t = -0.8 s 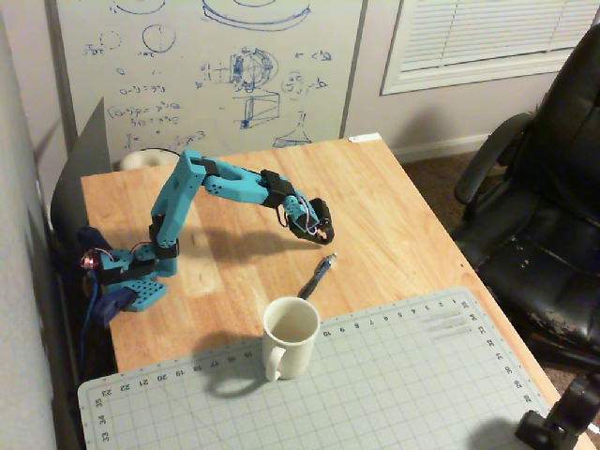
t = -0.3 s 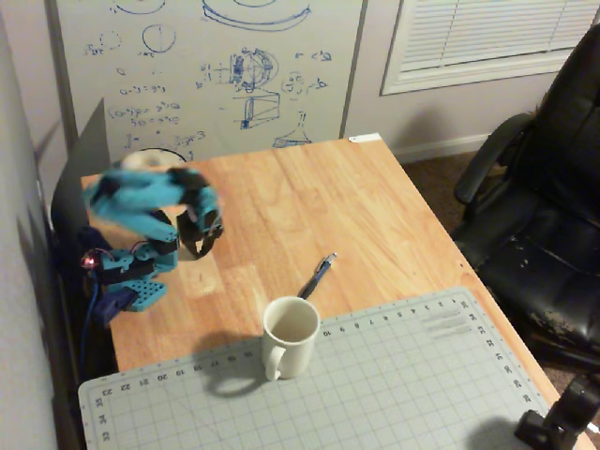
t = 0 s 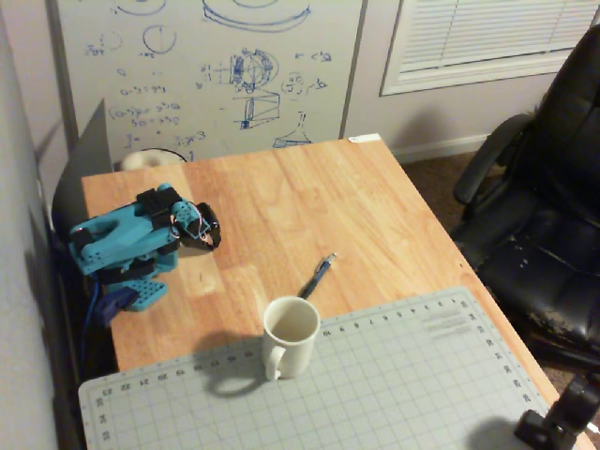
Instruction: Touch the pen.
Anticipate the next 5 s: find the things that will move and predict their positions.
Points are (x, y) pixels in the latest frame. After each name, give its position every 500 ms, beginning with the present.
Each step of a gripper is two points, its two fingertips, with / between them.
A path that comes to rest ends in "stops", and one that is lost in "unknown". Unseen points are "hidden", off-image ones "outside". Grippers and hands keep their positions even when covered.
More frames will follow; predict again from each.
blue and black pen: (318, 277) (318, 277) (318, 277) (318, 277) (318, 277) (318, 277) (318, 277) (318, 277) (318, 277) (310, 277) (305, 277)
robot gripper: (212, 249)/(216, 247) (213, 248)/(217, 245) (220, 235)/(224, 232) (255, 242)/(260, 239) (285, 265)/(290, 263) (305, 273)/(310, 270) (316, 278)/(322, 276) (312, 286)/(319, 285) stops

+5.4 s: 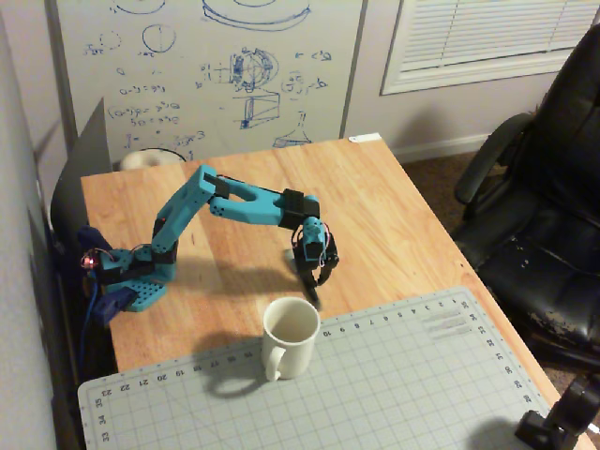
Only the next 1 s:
blue and black pen: (304, 278) (318, 280) (320, 280)

